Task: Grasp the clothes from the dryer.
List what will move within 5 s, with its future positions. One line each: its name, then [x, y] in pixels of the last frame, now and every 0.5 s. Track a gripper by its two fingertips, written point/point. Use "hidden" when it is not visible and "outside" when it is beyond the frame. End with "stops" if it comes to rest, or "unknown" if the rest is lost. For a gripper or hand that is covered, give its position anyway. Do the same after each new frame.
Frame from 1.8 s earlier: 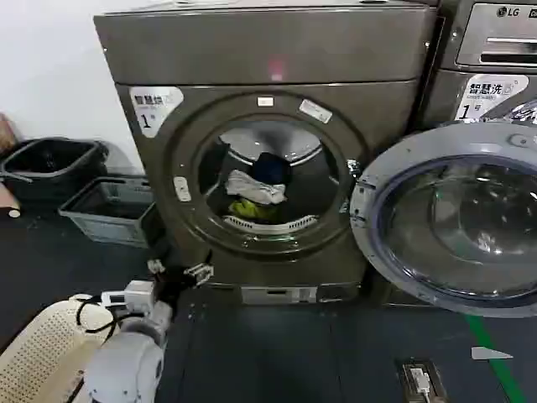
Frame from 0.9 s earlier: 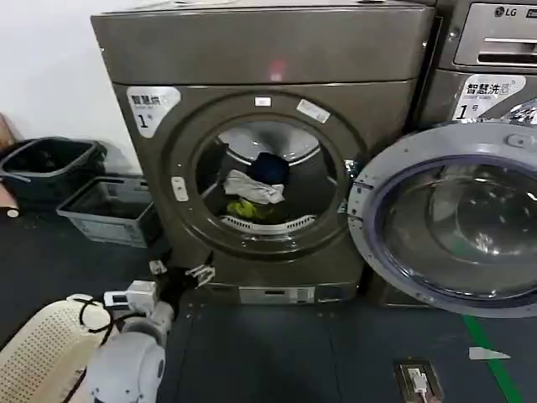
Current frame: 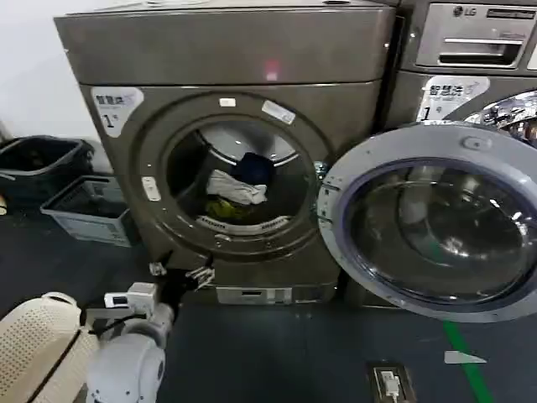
yellow-green garment: [228, 210] [211, 210] [210, 211] [207, 213] [203, 219] [200, 228] [195, 239] [191, 251] [187, 264] [184, 276] [182, 285]

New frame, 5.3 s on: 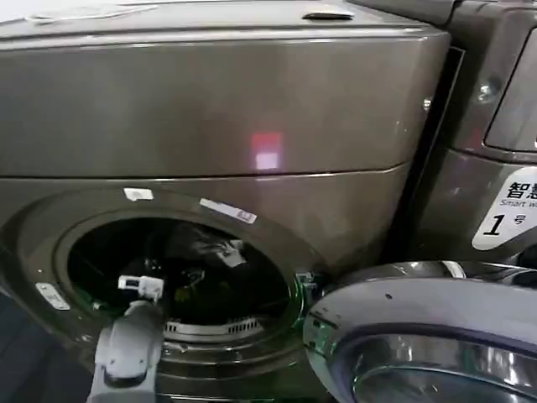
yellow-green garment: [181, 290] [181, 290] [181, 290] [181, 290] [181, 290] [181, 290] [181, 290] [204, 274] [227, 257] stops
robot's left gripper: [161, 244]/[188, 257] [180, 227]/[193, 251] [197, 232]/[199, 259] [198, 246]/[195, 272] [207, 262]/[203, 288] [210, 280]/[210, 280] [217, 282]/[217, 282] [223, 268]/[223, 268] [234, 201]/[234, 201] [215, 163]/[215, 163] [203, 163]/[203, 163]

